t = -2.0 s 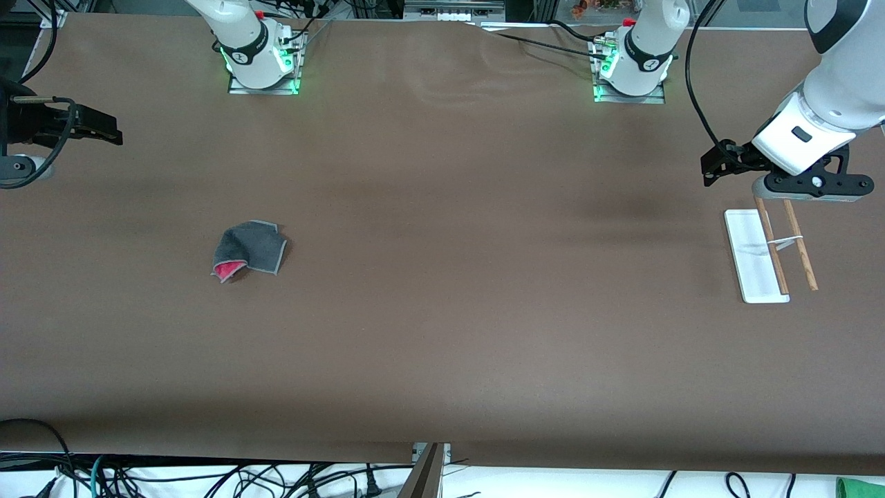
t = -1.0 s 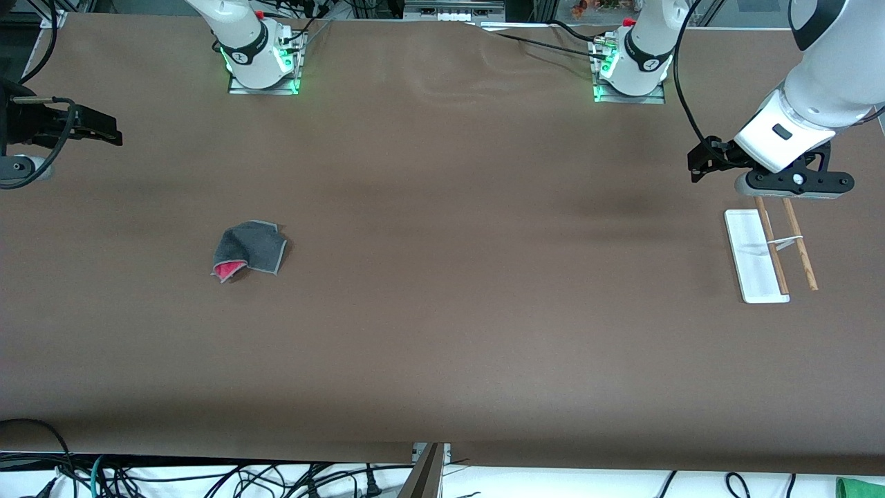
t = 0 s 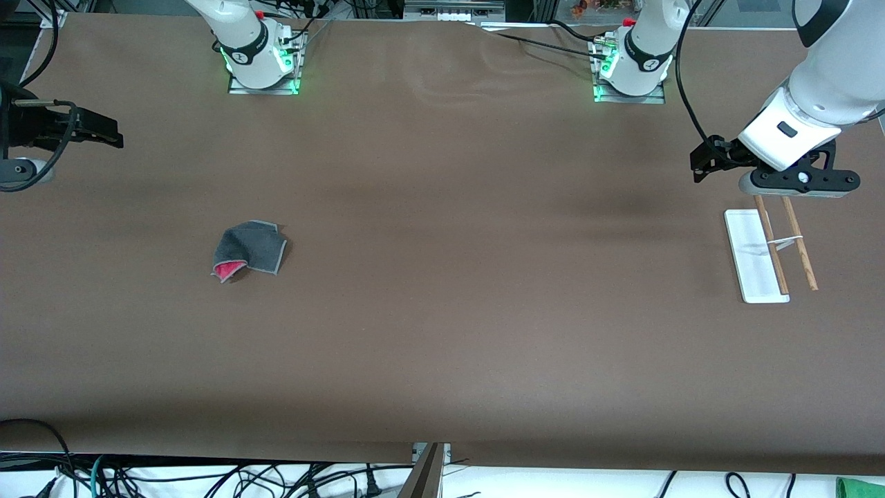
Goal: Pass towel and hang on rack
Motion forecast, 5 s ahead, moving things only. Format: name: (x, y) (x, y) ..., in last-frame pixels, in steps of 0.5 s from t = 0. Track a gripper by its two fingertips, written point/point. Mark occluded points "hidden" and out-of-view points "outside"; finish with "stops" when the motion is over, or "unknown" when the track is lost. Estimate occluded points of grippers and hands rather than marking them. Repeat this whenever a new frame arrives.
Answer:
grey and pink towel: (250, 249) (250, 249) (250, 249) (250, 249) (250, 249) (250, 249) (250, 248) (250, 248) (277, 241) (314, 232) (351, 223)
robot's right gripper: (62, 146)/(119, 142) (70, 165)/(126, 161) (125, 209)/(172, 205) (179, 251)/(217, 248) (190, 272)/(227, 269) (195, 272)/(225, 270) (210, 268)/(220, 268) (212, 260)/(213, 260) (230, 246)/(230, 246) (260, 227)/(260, 227) (337, 200)/(338, 199)

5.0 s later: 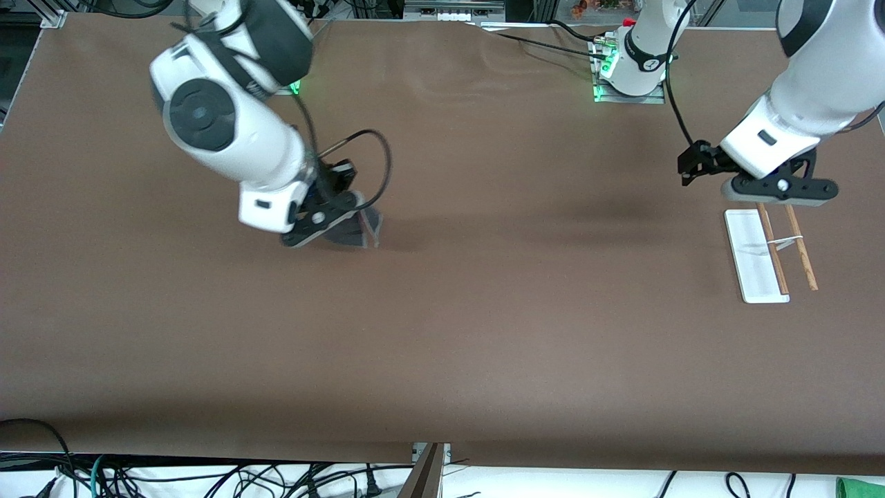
grey and pink towel: (351, 223) (414, 207) (466, 183) (477, 173) stops
robot's left gripper: (686, 180)/(741, 184) (642, 190)/(689, 200) (593, 185)/(627, 209) (575, 179)/(590, 219) (558, 174)/(558, 218) (525, 170)/(519, 215) (515, 159)/(507, 203) (528, 151)/(519, 196) (526, 147)/(516, 190) (516, 152)/(511, 169) (517, 161)/(517, 162)
robot's right gripper: (338, 200)/(339, 199) (420, 172)/(420, 171) (475, 151)/(475, 150) (491, 135)/(491, 134) stops

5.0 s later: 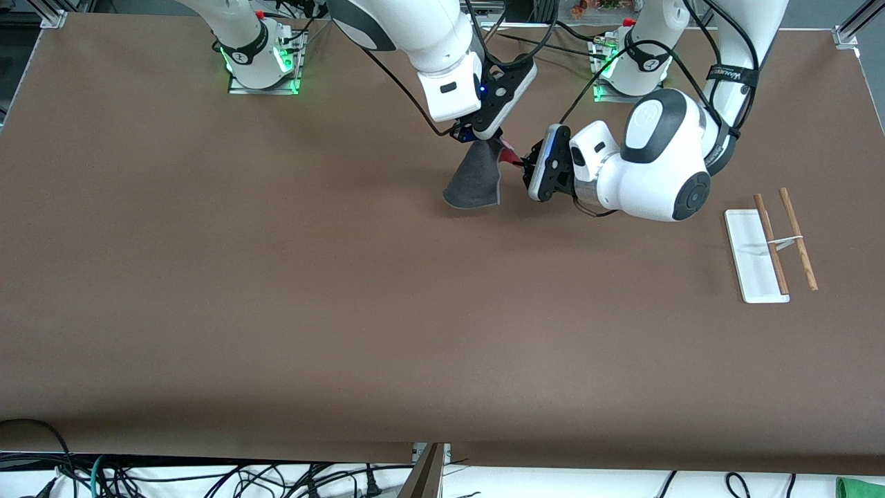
grey and pink towel: (477, 176) (517, 203) (504, 197) (622, 219) (711, 228) (777, 229) (793, 232) (792, 234) (790, 235) (778, 238) (776, 238)
robot's left gripper: (517, 161)/(517, 162) (527, 155)/(527, 156) (542, 155)/(542, 156) (640, 181)/(639, 182) (777, 185)/(777, 186) (853, 184)/(853, 184) (868, 192)/(868, 193) (870, 206)/(870, 207) (861, 214)/(867, 226) outside (881, 202)/outside
robot's right gripper: (496, 134)/(496, 134) (484, 148)/(494, 135) (430, 170)/(464, 133) (270, 215)/(318, 190) (132, 220)/(189, 210) (45, 204)/(105, 205) (21, 182)/(82, 180) (32, 167)/(91, 165) (39, 169)/(97, 165) stops

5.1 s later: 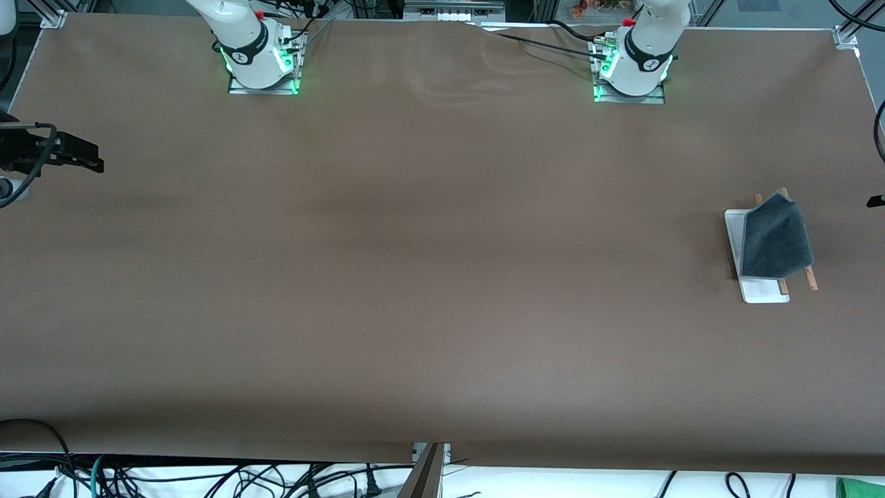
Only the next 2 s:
robot's left gripper: (875, 203)/outside (807, 217)/(849, 241) (730, 209)/(781, 220) (724, 182)/(779, 189) (724, 184)/(780, 188)

